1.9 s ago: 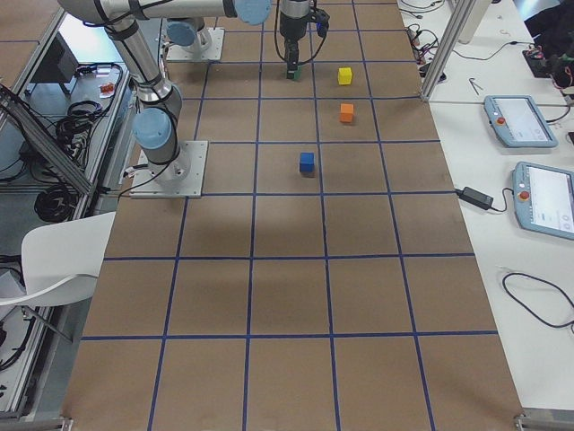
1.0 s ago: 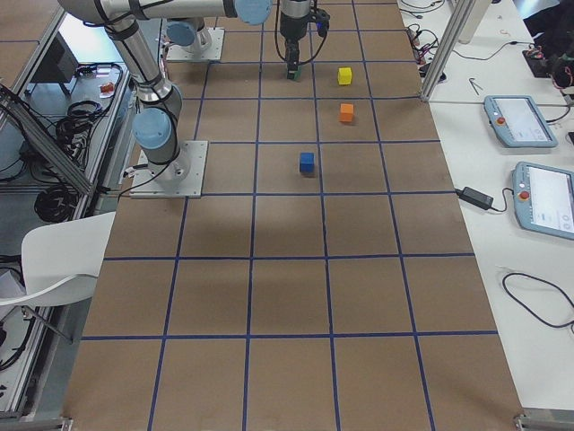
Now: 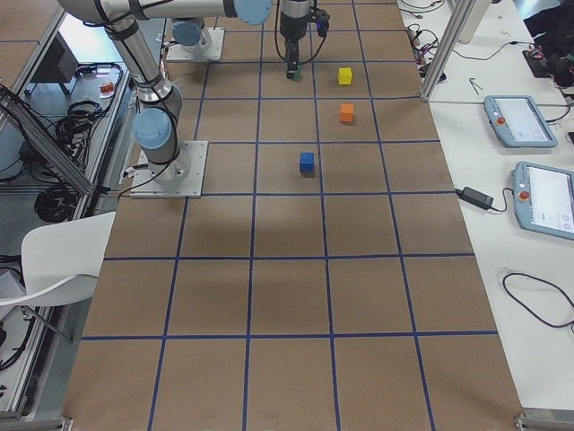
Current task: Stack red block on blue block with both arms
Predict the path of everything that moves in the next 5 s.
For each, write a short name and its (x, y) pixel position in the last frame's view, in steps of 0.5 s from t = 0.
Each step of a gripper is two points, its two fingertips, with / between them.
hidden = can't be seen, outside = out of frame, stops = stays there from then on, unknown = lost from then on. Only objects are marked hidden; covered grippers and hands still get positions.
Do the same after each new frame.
red block: hidden hidden hidden hidden hidden hidden hidden hidden (305, 60) (308, 70) (311, 81)
right gripper: (292, 49)/(292, 43) (293, 50)/(293, 44) (293, 51)/(293, 44) (293, 51)/(293, 45) (293, 51)/(293, 45) (293, 51)/(293, 45) (293, 51)/(293, 46) (300, 57)/(300, 51) (307, 63)/(307, 57) (312, 71)/(311, 65) (316, 80)/(315, 73)

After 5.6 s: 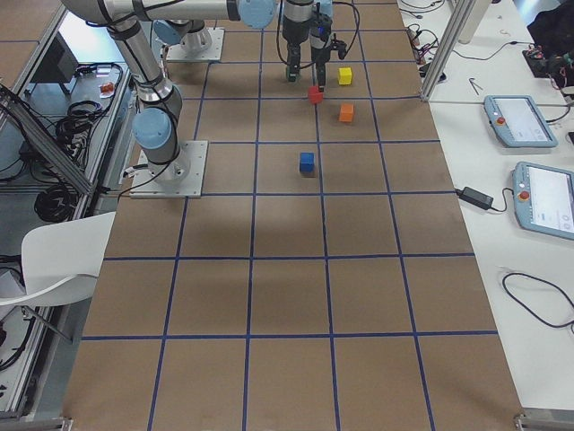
red block: (315, 94) (315, 94) (315, 94) (315, 94) (315, 94) (315, 94) (315, 94) (315, 94) (316, 93) (317, 103) (318, 116)
left gripper: (292, 81)/(292, 73) (301, 83)/(301, 75) (313, 84)/(313, 76) (325, 85)/(324, 77) (322, 90)/(321, 82) (321, 93)/(320, 85) (319, 95)/(318, 88) (318, 97)/(317, 90) (318, 95)/(317, 89) (319, 106)/(318, 99) (320, 119)/(320, 112)
right gripper: (321, 91)/(320, 83) (310, 63)/(309, 56) outside outside outside outside outside outside outside outside outside

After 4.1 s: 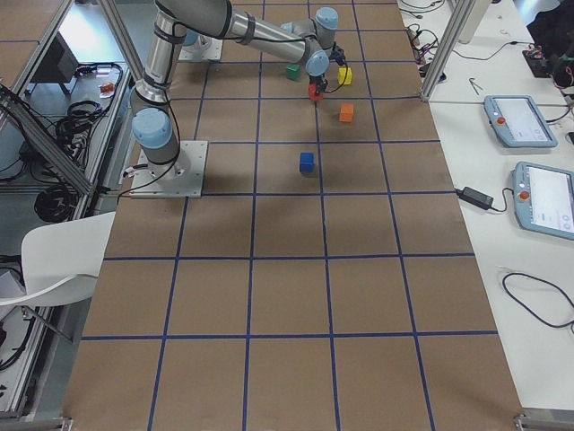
red block: (316, 92) (317, 105) (319, 118) (317, 134) (312, 151) (311, 152) (309, 152) stops
left gripper: (318, 95)/(317, 89) (319, 108)/(319, 101) (320, 121)/(320, 114) (318, 136)/(318, 129) (313, 154)/(313, 147) (311, 155)/(311, 148) (310, 155)/(310, 147) (308, 156)/(308, 148) (310, 149)/(310, 141) (312, 141)/(312, 133) (314, 133)/(314, 124)

